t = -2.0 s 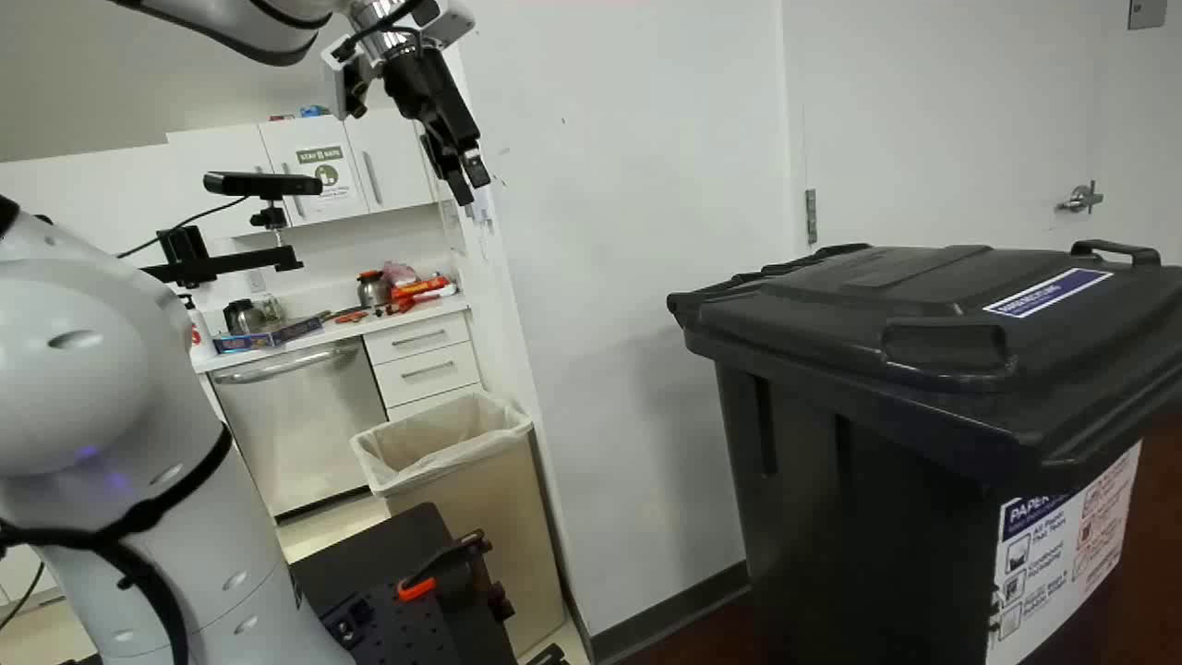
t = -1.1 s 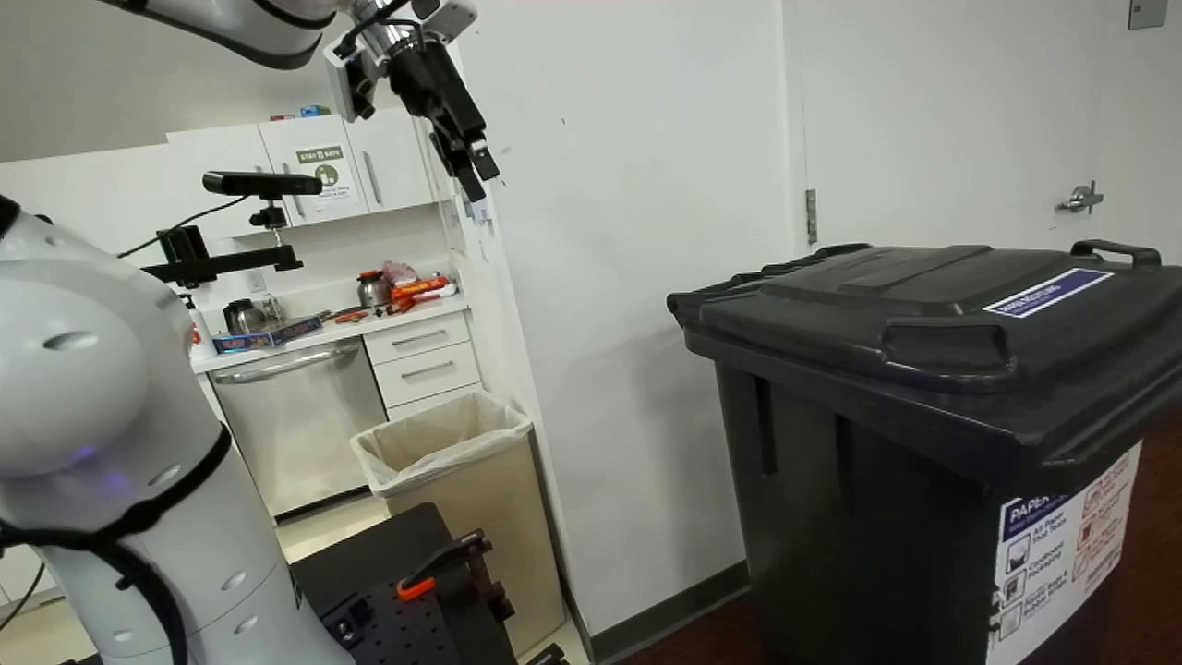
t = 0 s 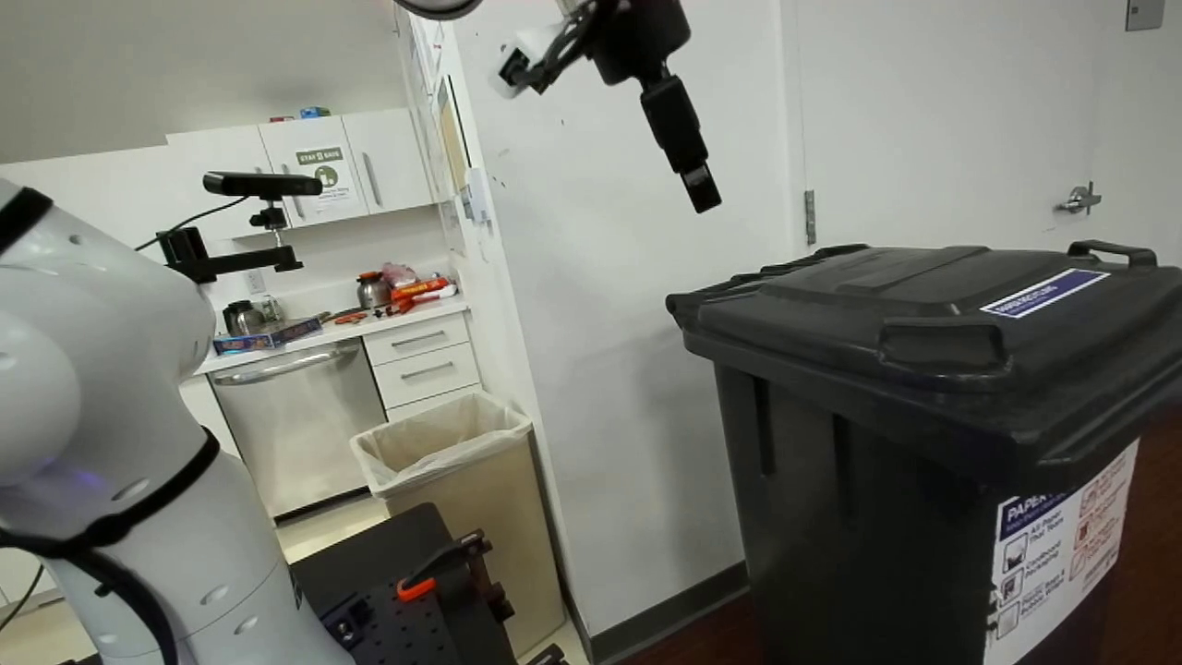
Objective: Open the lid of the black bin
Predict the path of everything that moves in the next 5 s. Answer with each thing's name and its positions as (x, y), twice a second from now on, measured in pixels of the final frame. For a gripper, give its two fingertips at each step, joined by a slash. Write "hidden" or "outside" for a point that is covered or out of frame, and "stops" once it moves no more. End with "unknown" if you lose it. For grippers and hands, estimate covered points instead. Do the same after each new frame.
gripper: (712, 201)/(698, 173) (737, 238)/(724, 202) (779, 280)/(773, 219) (888, 317)/(884, 228) (944, 353)/(931, 261) (947, 371)/(934, 281) (945, 326)/(935, 236) (944, 331)/(937, 240) (955, 340)/(948, 246) (956, 345)/(949, 252) (940, 348)/(945, 255)

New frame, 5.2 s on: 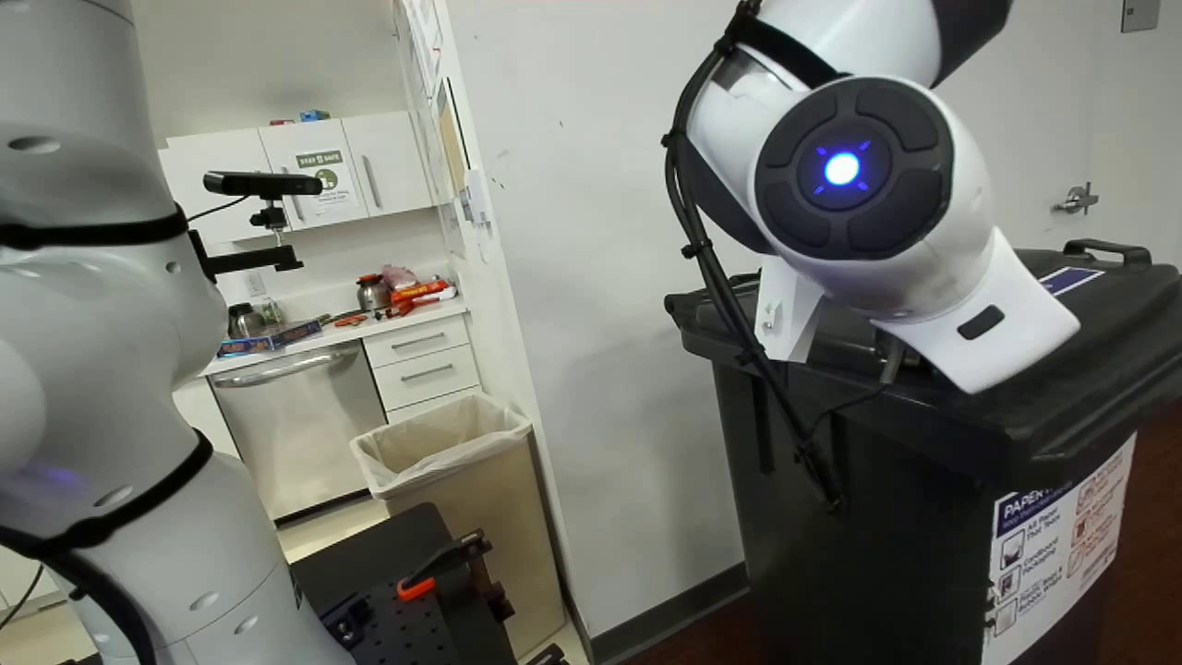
black bin lid: (933, 301) (933, 301) (933, 301) (933, 301) (935, 288) (934, 244) (920, 196) (901, 169) (897, 162) (888, 150) (863, 136)
gripper: (932, 350)/(939, 258) (949, 338)/(959, 246) (961, 331)/(968, 273) (963, 329)/(964, 315) (960, 309)/(959, 297) (940, 235)/(938, 224) (910, 162)/(907, 153) (882, 113)/(878, 105) (878, 106)/(874, 99) (875, 94)/(870, 87) (833, 47)/(827, 43)

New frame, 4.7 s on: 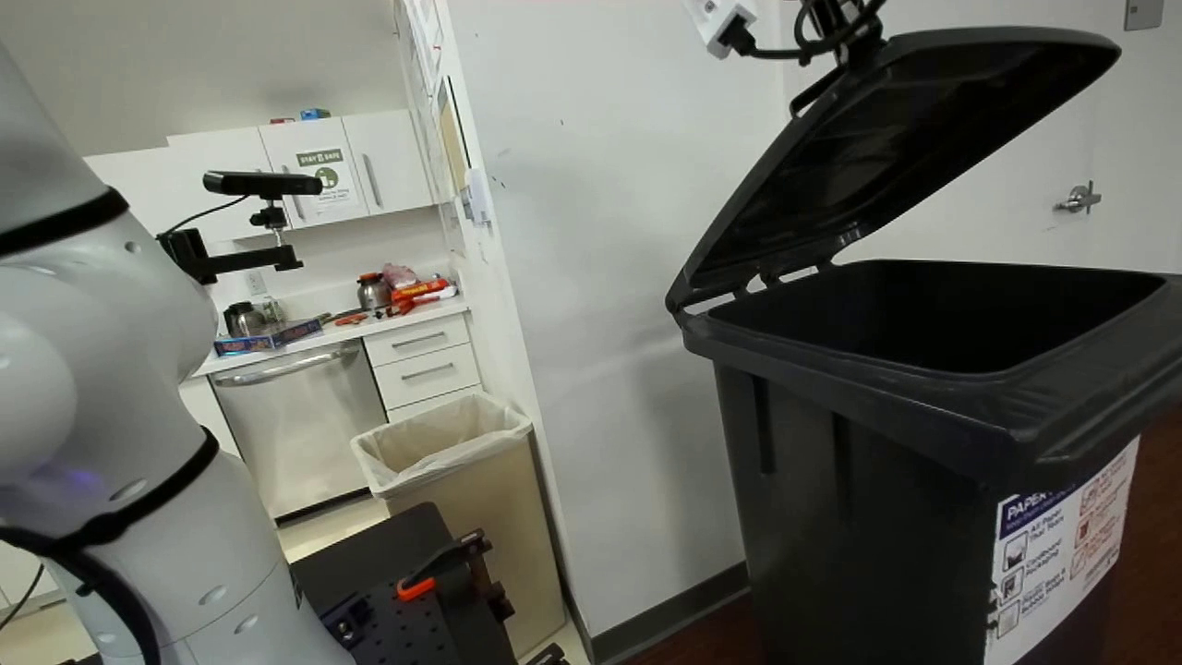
black bin lid: (883, 144) (853, 131) (824, 119) (794, 107) (774, 108) (763, 111) (739, 120) (722, 126) (713, 130) (698, 136) (684, 142)
gripper: (864, 78)/(859, 72) (816, 36)/(811, 33) (767, 10)/(762, 10) (732, 5)/(727, 6) (717, 5)/(712, 7) (701, 10)/(697, 12) (664, 24)/(659, 28) (641, 41)/(637, 45) (627, 52)/(612, 66) (618, 57)/(587, 85) (593, 69)/(562, 95)

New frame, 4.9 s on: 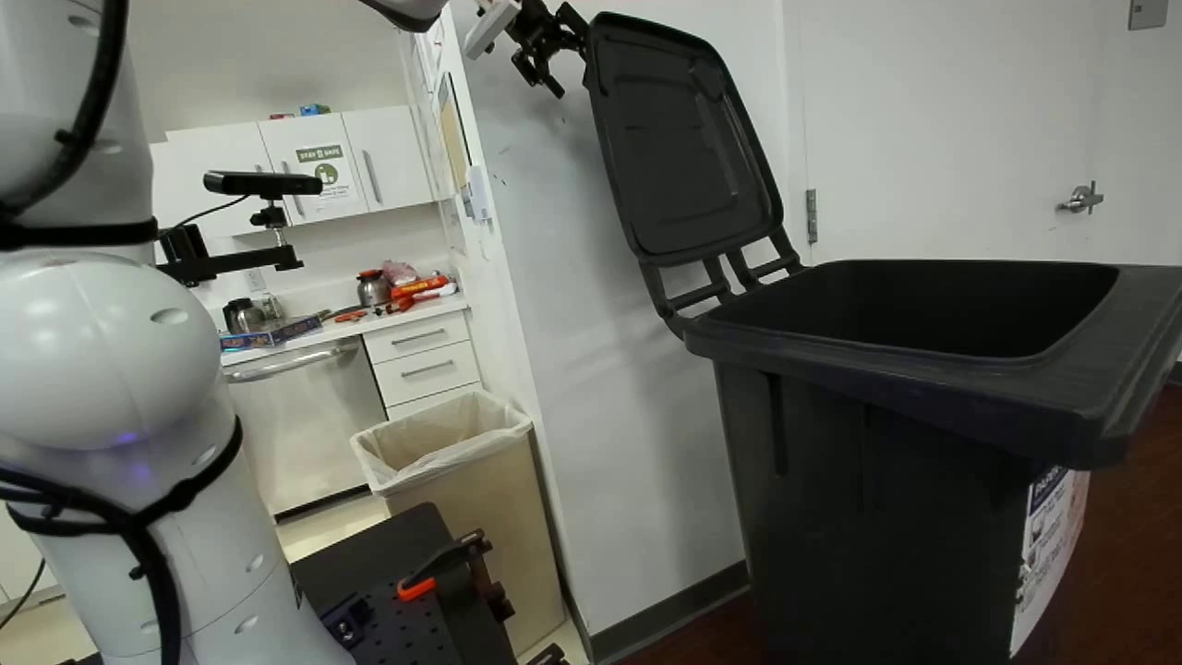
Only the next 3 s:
black bin lid: (683, 142) (686, 139) (688, 136) (688, 136) (682, 140) (673, 147) (661, 163)
gripper: (595, 69)/(563, 94) (597, 65)/(570, 93) (613, 55)/(596, 96) (614, 46)/(608, 99) (587, 40)/(583, 94) (566, 40)/(554, 92) outside/(531, 47)

